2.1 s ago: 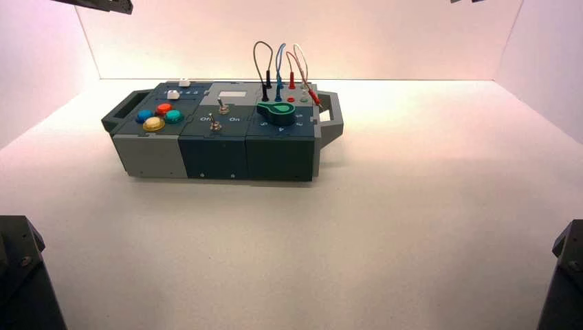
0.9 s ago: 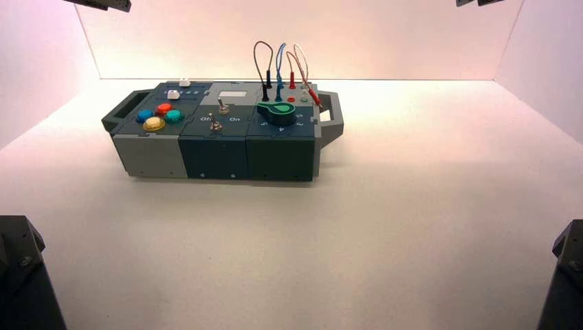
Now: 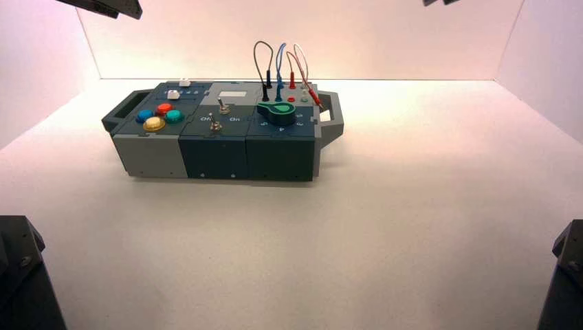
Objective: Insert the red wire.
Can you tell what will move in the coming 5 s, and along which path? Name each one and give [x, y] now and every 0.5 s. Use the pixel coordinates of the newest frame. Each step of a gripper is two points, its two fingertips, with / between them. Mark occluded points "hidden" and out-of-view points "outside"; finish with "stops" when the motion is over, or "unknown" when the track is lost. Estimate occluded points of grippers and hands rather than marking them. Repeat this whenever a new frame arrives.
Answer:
robot's left gripper: outside [390, 1]/outside [391, 4]/[354, 1] [393, 5]/[355, 2] stops
robot's right gripper: outside outside [371, 9]/[408, 4] [353, 39]/[388, 31] [339, 52]/[370, 43] [328, 62]/[356, 52] [318, 67]/[347, 56] [304, 75]/[335, 63] [300, 84]/[330, 72] [294, 86]/[323, 73] [295, 91]/[323, 78]

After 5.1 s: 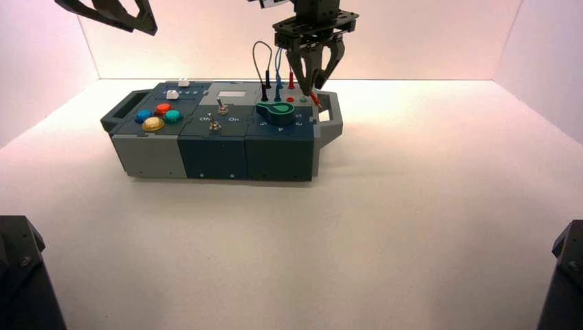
red wire with plugs: [302, 79] [302, 80] [302, 80] [299, 75] [295, 69] [292, 68] [289, 69] [289, 71] [289, 73] stops
robot's right gripper: [294, 91]/[322, 77] [296, 93]/[320, 82] [310, 90]/[310, 90] [312, 75]/[312, 75] [302, 69]/[303, 69] [290, 62]/[290, 62] [285, 71]/[286, 71] [283, 74]/[283, 73] [283, 79]/[284, 79] [287, 86]/[288, 86] [286, 93]/[287, 93]

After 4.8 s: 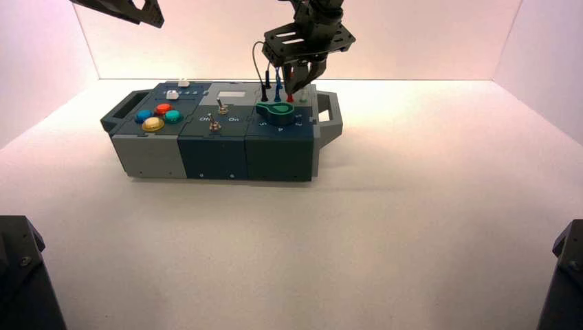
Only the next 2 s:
robot's right gripper: [286, 91]/[287, 91] [285, 99]/[293, 96] [295, 104]/[308, 99] [304, 82]/[318, 77] [313, 74]/[327, 69]

